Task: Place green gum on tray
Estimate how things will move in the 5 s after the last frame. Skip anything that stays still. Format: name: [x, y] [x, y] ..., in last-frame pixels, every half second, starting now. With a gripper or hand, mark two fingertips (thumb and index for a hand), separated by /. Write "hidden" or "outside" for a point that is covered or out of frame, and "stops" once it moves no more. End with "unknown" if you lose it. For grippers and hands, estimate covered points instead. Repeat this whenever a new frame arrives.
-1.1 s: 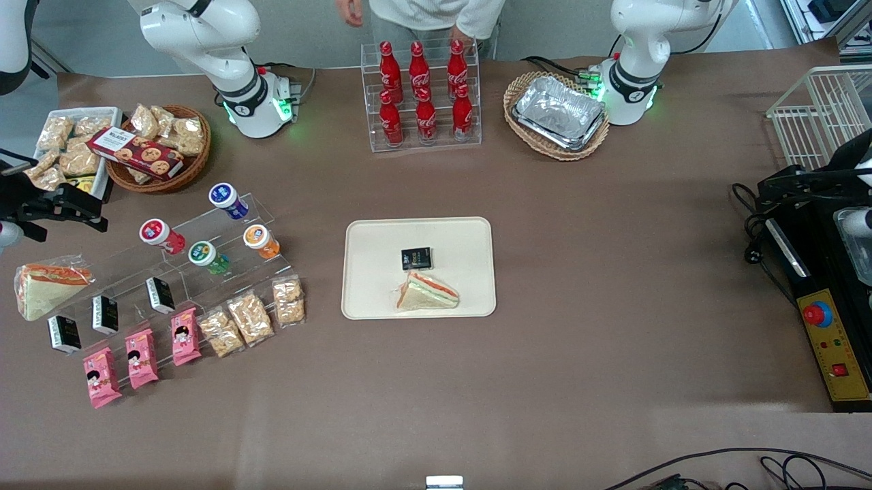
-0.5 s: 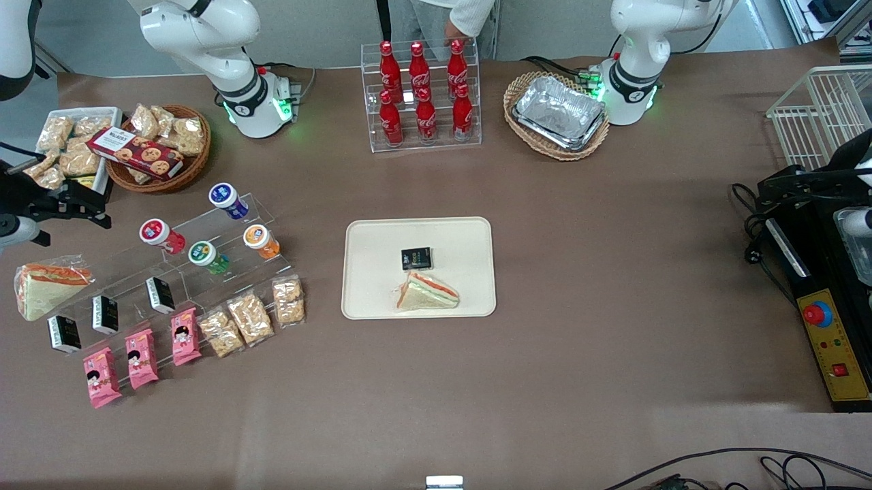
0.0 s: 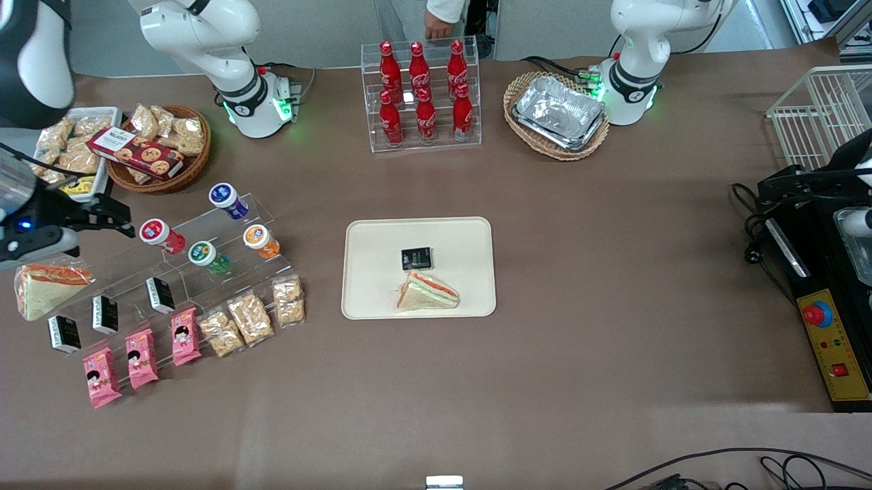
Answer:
green gum bottle with white lid: [208, 257] [208, 257] [208, 257] [208, 257] [208, 258] [208, 259] [205, 260] [162, 249] [152, 223] [230, 218] [289, 230]
human hand on the right: [426, 31]/[431, 39] [406, 26]/[410, 35] [401, 24]/[406, 33] [411, 23]/[415, 31] stops
gripper: [83, 252]/[133, 234] [136, 259]/[179, 244] [160, 261]/[200, 246] [177, 265]/[215, 252] [190, 266]/[227, 252] [199, 264]/[221, 256] [189, 266]/[212, 258] [145, 254]/[171, 244] [117, 227]/[147, 217] [233, 213]/[262, 211] [315, 231]/[341, 233]

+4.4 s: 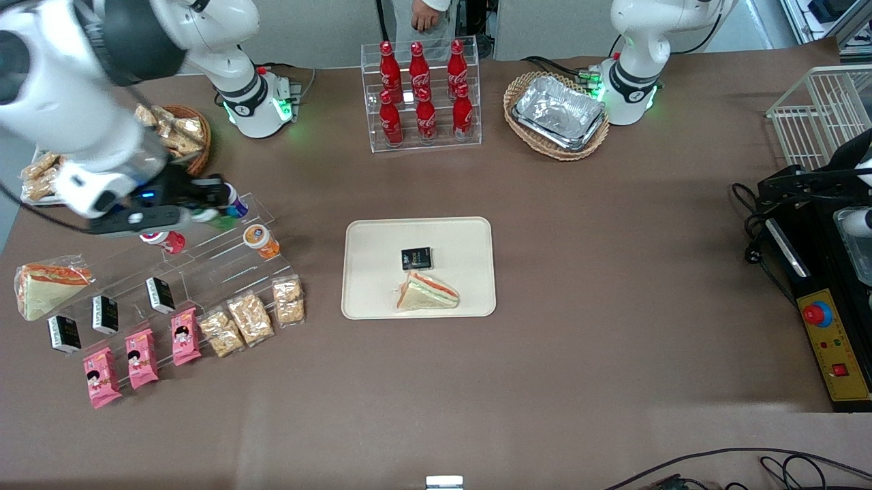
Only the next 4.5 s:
green gum bottle with white lid: [214, 215] [273, 227] [332, 239] [364, 244] stops
gripper: [198, 215]/[228, 211] [302, 222]/[329, 224] [341, 241]/[364, 243] [351, 249]/[372, 250] [352, 247]/[373, 248] [347, 245]/[381, 248] [343, 244]/[378, 247] [322, 217]/[363, 221] [272, 179]/[322, 178] [115, 224]/[168, 211]

